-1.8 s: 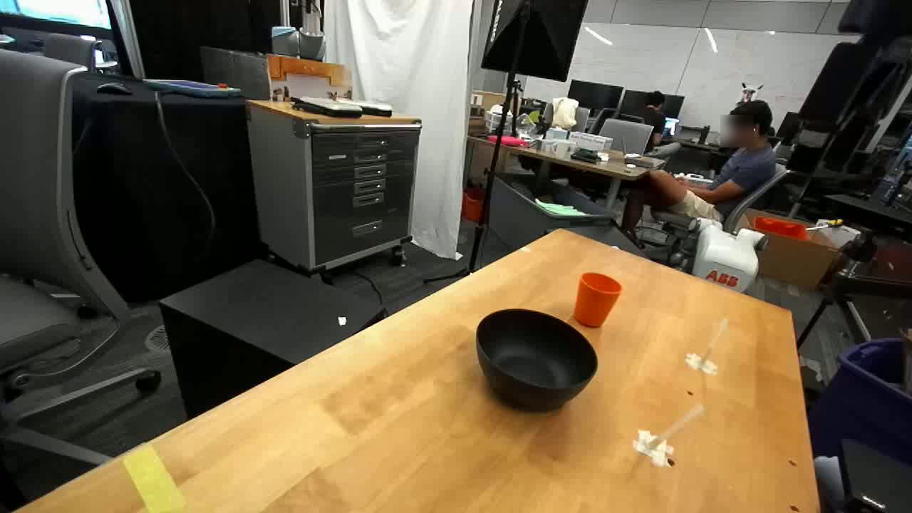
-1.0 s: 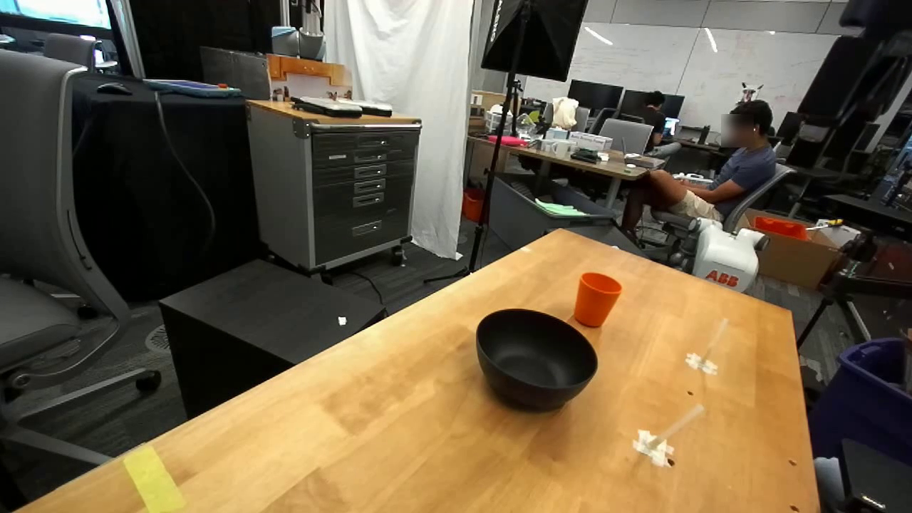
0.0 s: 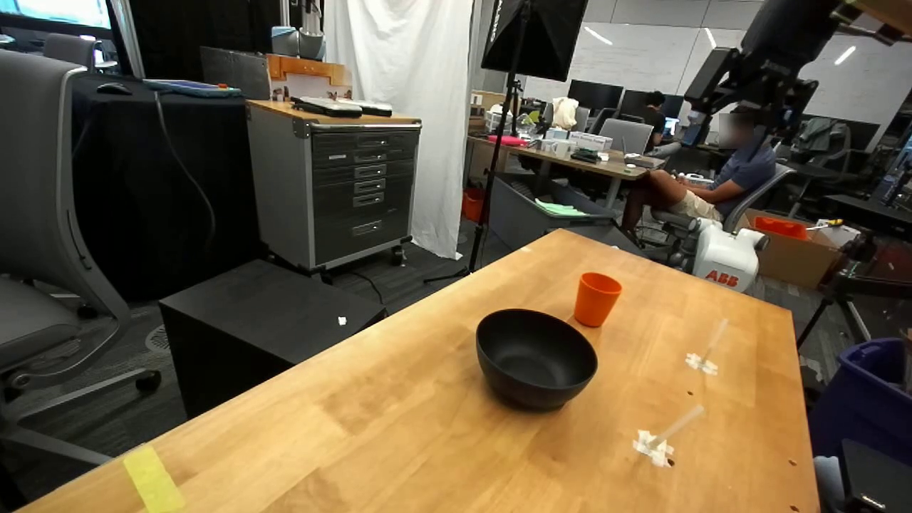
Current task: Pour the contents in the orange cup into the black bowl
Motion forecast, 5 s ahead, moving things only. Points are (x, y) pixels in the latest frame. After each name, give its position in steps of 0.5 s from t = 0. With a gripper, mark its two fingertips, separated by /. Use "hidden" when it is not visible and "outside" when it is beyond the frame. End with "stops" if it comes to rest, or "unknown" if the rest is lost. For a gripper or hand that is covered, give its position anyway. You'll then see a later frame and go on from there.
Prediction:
gripper: (741, 160)/(691, 147) (689, 179)/(638, 169) (659, 206)/(609, 199) (651, 239)/(603, 234) (649, 262)/(602, 258) (647, 278)/(601, 275) (646, 291)/(599, 288) (634, 297)/(603, 295) (616, 297)/(611, 296) (610, 293)/(606, 292) (604, 290)/(600, 290)

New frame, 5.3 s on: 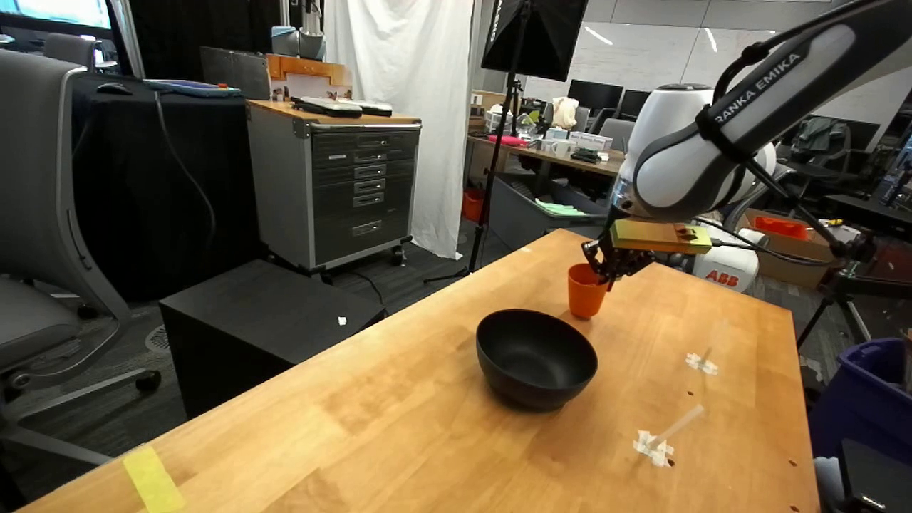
orange cup: (587, 289) (597, 288) (603, 283) (604, 276) (594, 278) (584, 281) (580, 274) (576, 279) (577, 283) (581, 277) (583, 270)
white and yellow chips: hidden hidden hidden (602, 281) (591, 284) (581, 286) (577, 279) (574, 286) (576, 290) (579, 284) (582, 275)
gripper: (606, 289)/(603, 289) (618, 286)/(615, 286) (624, 280)/(621, 280) (622, 269)/(618, 269) (607, 268)/(603, 268) (602, 273)/(599, 274) (601, 268)/(597, 268) (598, 274)/(594, 275) (600, 284)/(595, 284) (606, 273)/(600, 274) (607, 265)/(601, 265)

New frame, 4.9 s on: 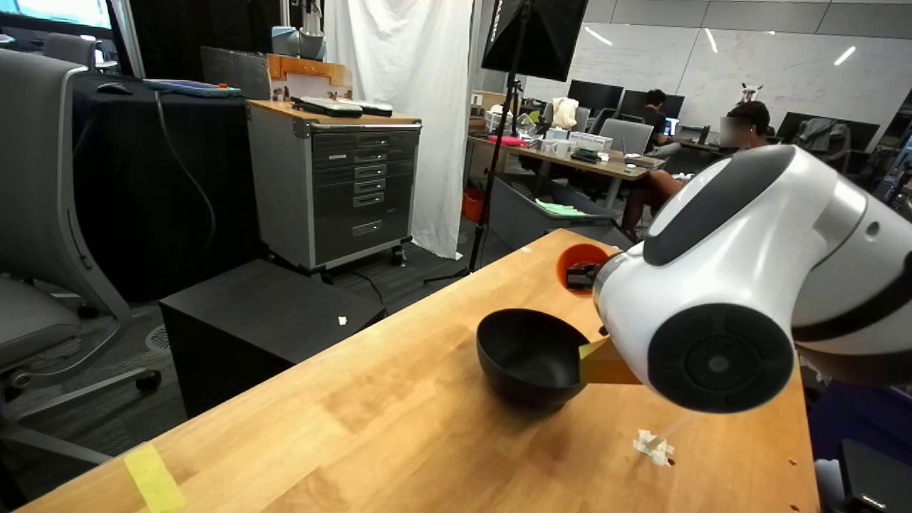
orange cup: (583, 271) (584, 267) (586, 262) (580, 262) (574, 261) (572, 255) (572, 250) (574, 245) (578, 240) stops
black bowl: (536, 359) (536, 359) (536, 359) (536, 359) (536, 357) (534, 352) (533, 350) (533, 348) (531, 343) (528, 339) (526, 336)
white and yellow chips: (581, 276) (584, 270) (586, 264) (580, 266) (574, 266) (561, 295) (539, 331) (524, 351) (522, 348) stops
gripper: (607, 266)/(601, 267) (608, 265)/(602, 265) (609, 259)/(604, 259) (605, 258)/(599, 258) (598, 256)/(593, 256) (597, 249)/(591, 250) (597, 244)/(592, 244) (601, 242)/(595, 242) (605, 238)/(599, 238) stops

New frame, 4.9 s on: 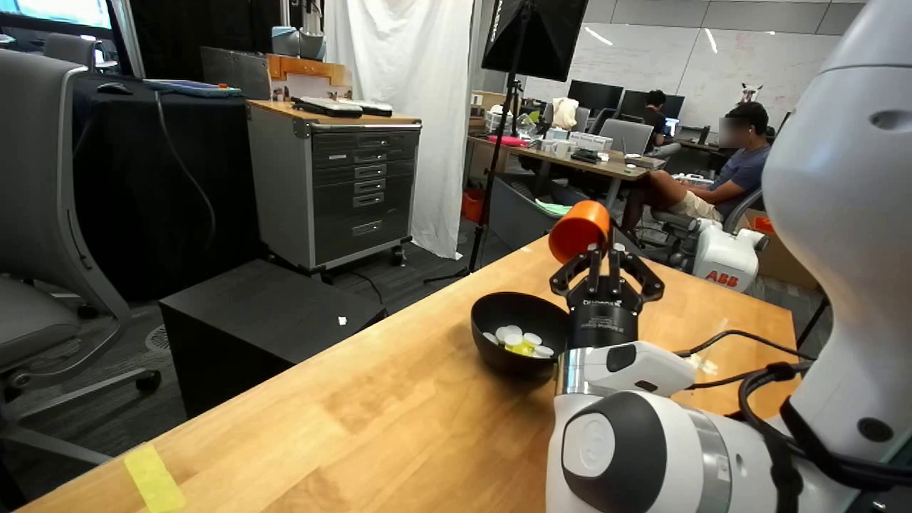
orange cup: (580, 234) (577, 237) (560, 265) (553, 270) (551, 266) (562, 255) (584, 244) (599, 270) (600, 304) stops
gripper: (606, 232)/(600, 232) (605, 234)/(599, 234) (582, 258)/(577, 259) (574, 261)/(569, 262) (568, 265)/(563, 266) (578, 250)/(574, 250) (606, 237)/(602, 236) (620, 267)/(617, 266) (620, 304)/(616, 303) stops

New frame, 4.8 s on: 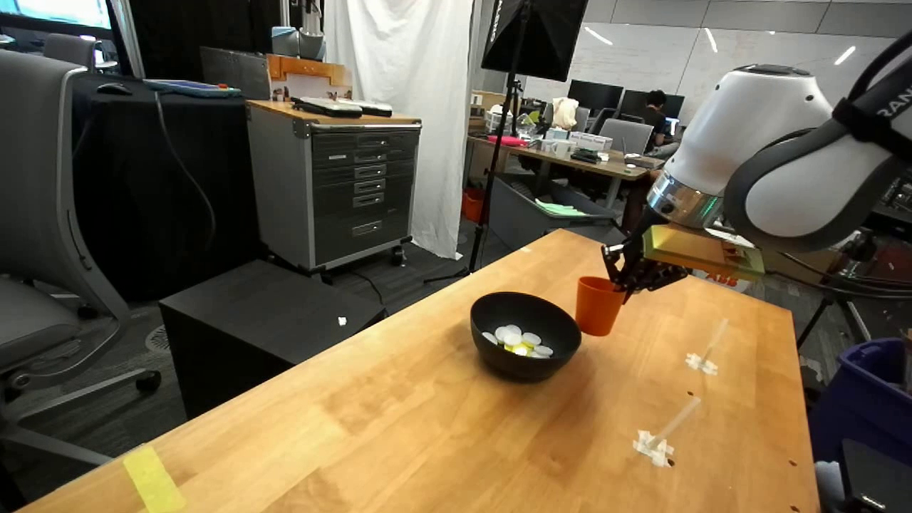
orange cup: (598, 305) (602, 314) (605, 324) (613, 327) stops
gripper: (619, 301)/(615, 300) (625, 305)/(620, 304) (626, 315)/(621, 315) (639, 324)/(613, 326) (652, 321)/(601, 324) (647, 310)/(597, 313) (651, 297)/(602, 301) (655, 320)/(617, 336) (671, 324)/(647, 346) (675, 324)/(655, 348) (676, 325)/(656, 349)

